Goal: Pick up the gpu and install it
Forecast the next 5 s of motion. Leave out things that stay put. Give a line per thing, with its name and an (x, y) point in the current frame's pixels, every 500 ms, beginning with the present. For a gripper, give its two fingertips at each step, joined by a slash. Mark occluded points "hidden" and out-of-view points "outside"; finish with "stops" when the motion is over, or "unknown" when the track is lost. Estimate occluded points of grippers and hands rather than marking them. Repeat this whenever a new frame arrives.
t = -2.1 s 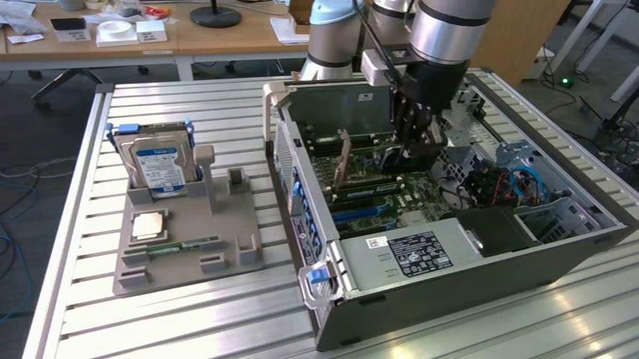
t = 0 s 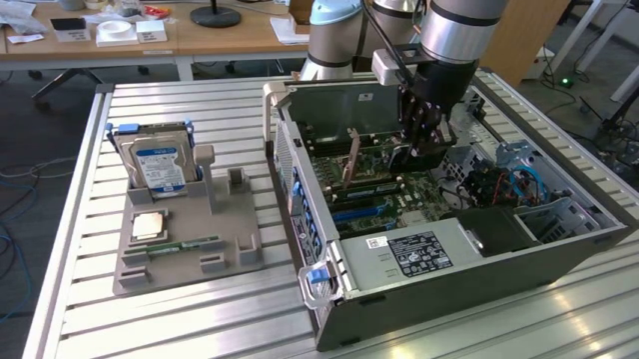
graphics card with metal bracket: (398, 157) (398, 157) (398, 157) (397, 157) (396, 158) (394, 158) (392, 163) (390, 167) (390, 168) (388, 170) (386, 172)
gripper: (405, 155)/(409, 163) (405, 155)/(409, 163) (405, 155)/(409, 163) (405, 155)/(409, 163) (402, 156)/(407, 164) (402, 156)/(406, 164) (400, 160)/(404, 168) (399, 164)/(403, 172) (399, 165)/(403, 173) (399, 167)/(403, 174) (395, 170)/(399, 178)

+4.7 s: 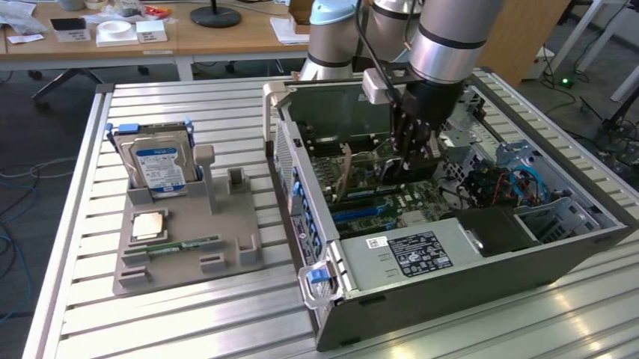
graphics card with metal bracket: (387, 171) (385, 172) (382, 174) (381, 176) (379, 178) (377, 179) (376, 180) (374, 181) (373, 183) stops
gripper: (397, 168)/(401, 176) (394, 170)/(398, 178) (392, 171)/(396, 179) (391, 173)/(394, 180) (390, 175)/(393, 183) (389, 176)/(392, 184) (386, 178)/(389, 186) (385, 178)/(388, 186) (383, 179)/(386, 187) stops

